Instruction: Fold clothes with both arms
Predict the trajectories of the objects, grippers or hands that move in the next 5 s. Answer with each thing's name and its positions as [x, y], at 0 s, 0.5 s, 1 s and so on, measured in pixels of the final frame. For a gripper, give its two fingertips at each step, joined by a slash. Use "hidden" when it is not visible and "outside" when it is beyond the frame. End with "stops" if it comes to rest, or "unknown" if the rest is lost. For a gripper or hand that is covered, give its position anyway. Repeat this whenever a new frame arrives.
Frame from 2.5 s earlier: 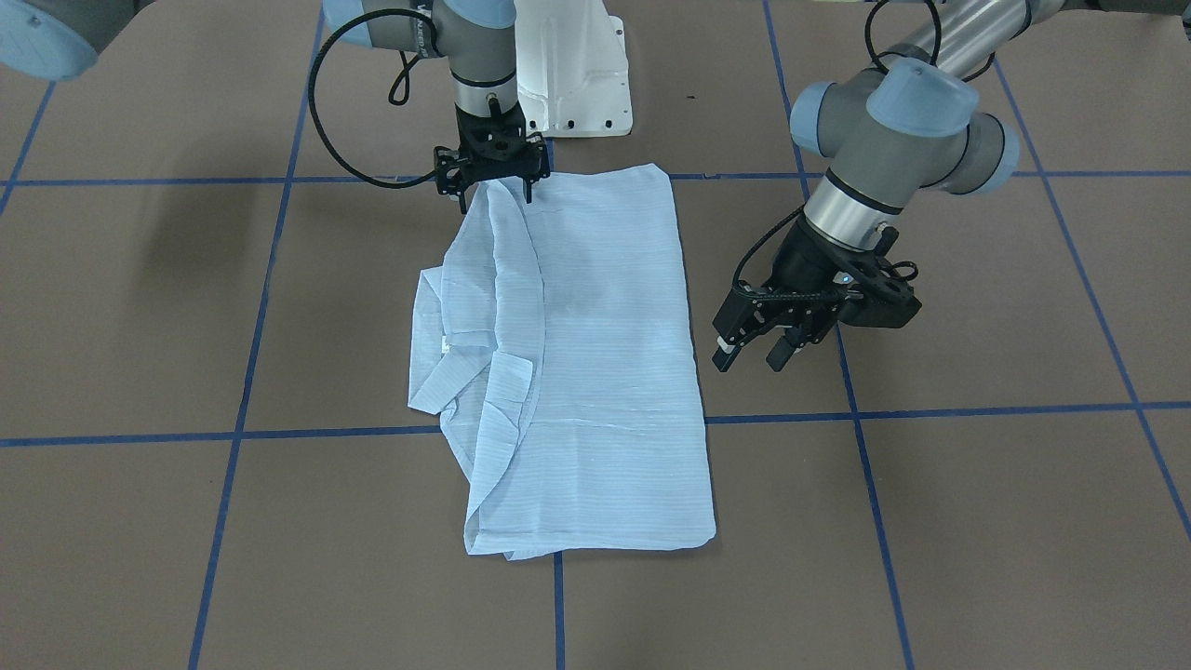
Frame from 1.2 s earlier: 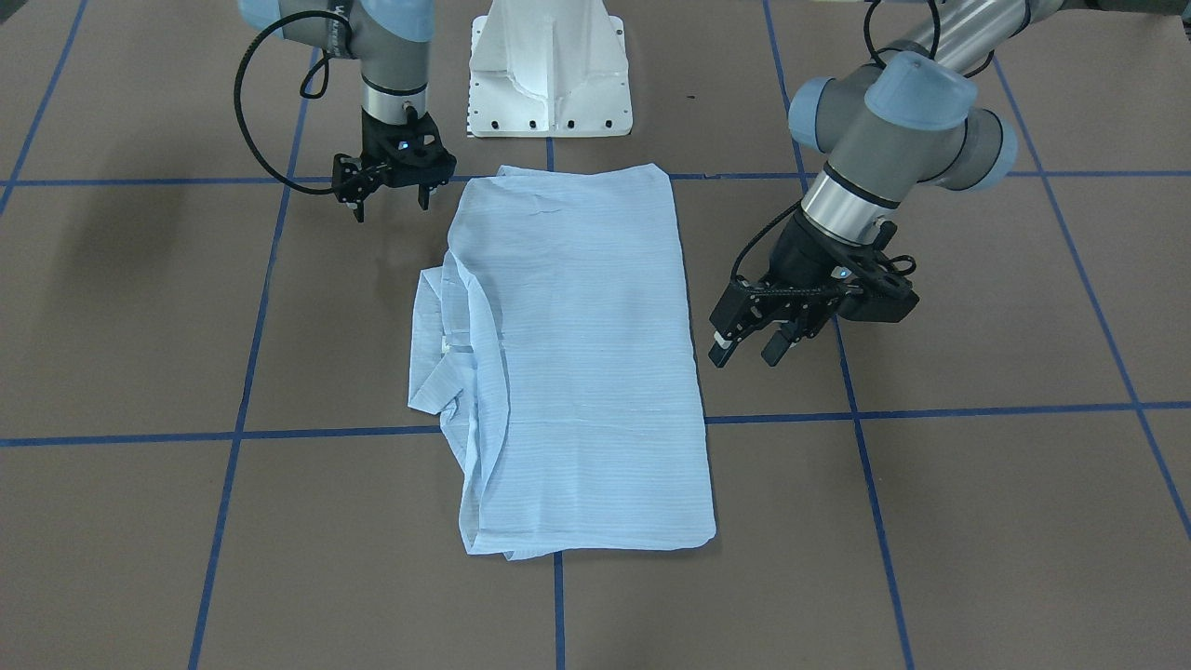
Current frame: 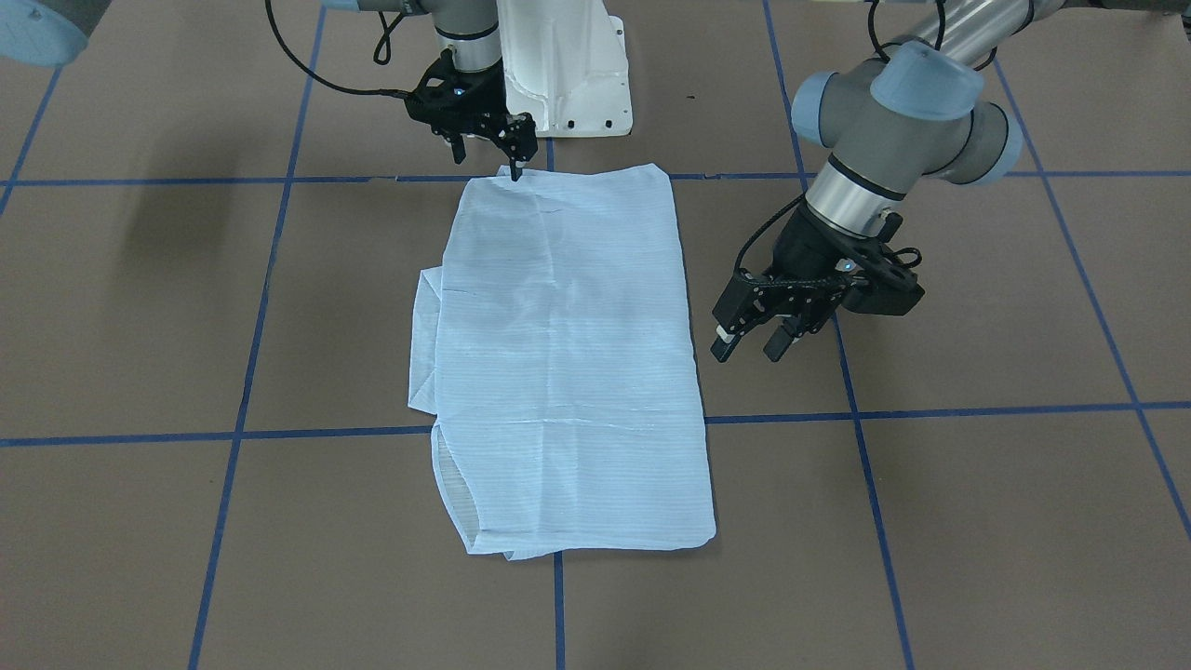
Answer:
robot's left gripper: [767, 359]/[718, 358] [769, 359]/[720, 358] [771, 361]/[721, 361] [771, 363]/[721, 362] [770, 362]/[721, 362] [770, 362]/[720, 362] [765, 360]/[717, 360] [721, 304]/[680, 308] [671, 213]/[639, 224] [661, 177]/[632, 190] [660, 167]/[633, 180]
robot's right gripper: [517, 180]/[467, 163] [523, 185]/[493, 156] [521, 201]/[500, 172] [516, 205]/[496, 175] [517, 202]/[497, 173] [511, 192]/[506, 185] [510, 180]/[510, 180] [502, 174]/[502, 174] stops

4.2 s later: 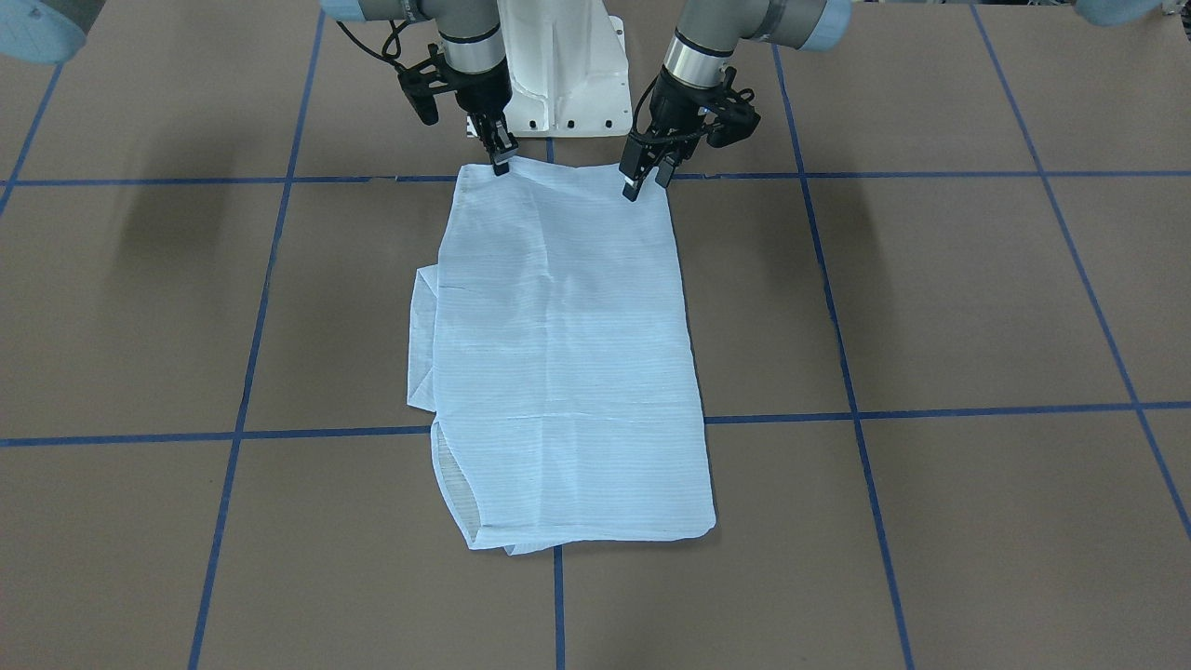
light blue shirt: [566, 357] [566, 357] [566, 357] [566, 351] [566, 341] [569, 369] [573, 399] [575, 423] stops
robot's left gripper: [660, 190]/[629, 201] [662, 171]/[633, 184] [657, 166]/[633, 178] [641, 163]/[641, 164] [619, 101]/[619, 101] [631, 174]/[631, 174] [670, 313]/[669, 313] [696, 444]/[695, 444] [719, 492]/[718, 493] [753, 510]/[731, 521] [775, 497]/[722, 516]
robot's right gripper: [502, 175]/[501, 175] [501, 176]/[501, 175] [500, 176]/[500, 175] [501, 175]/[500, 174] [495, 165]/[494, 165] [482, 212]/[482, 211] [506, 333]/[506, 333] [524, 456]/[523, 455] [526, 498]/[526, 498] [519, 537]/[498, 509] [507, 561]/[465, 509]

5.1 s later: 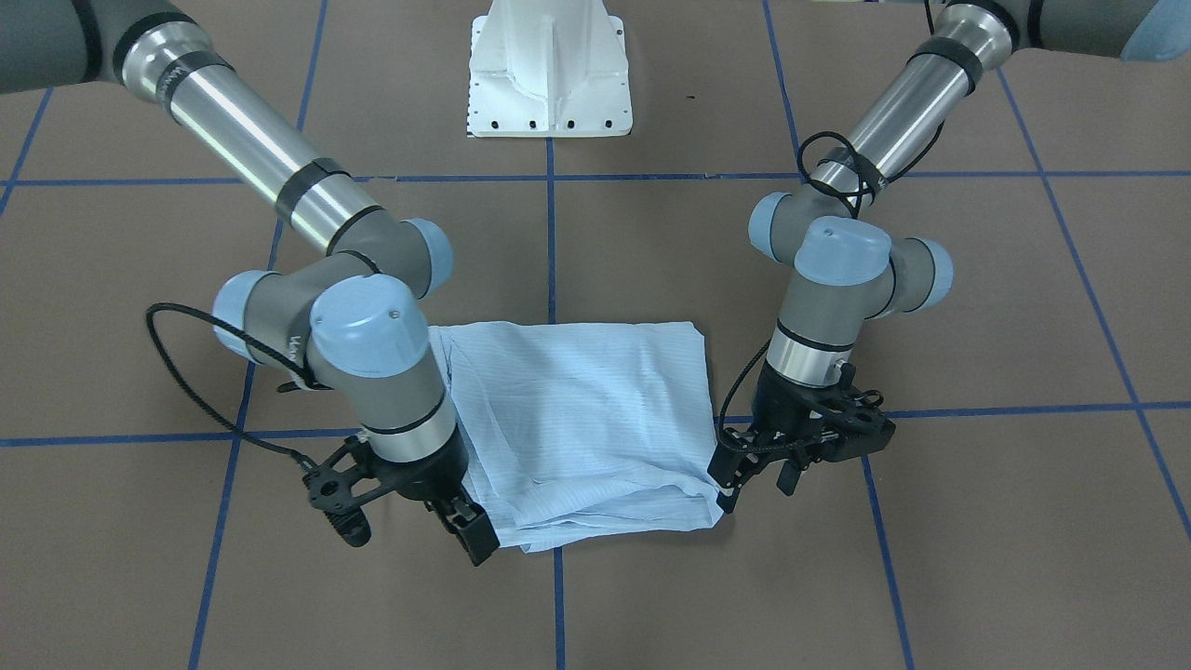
robot's left gripper: [781, 494]/[726, 510] [902, 464]/[836, 458] [1153, 424]/[1071, 396] outside outside outside outside outside outside outside outside
robot's right gripper: [485, 560]/[441, 510] [228, 523]/[170, 486] outside outside outside outside outside outside outside stops

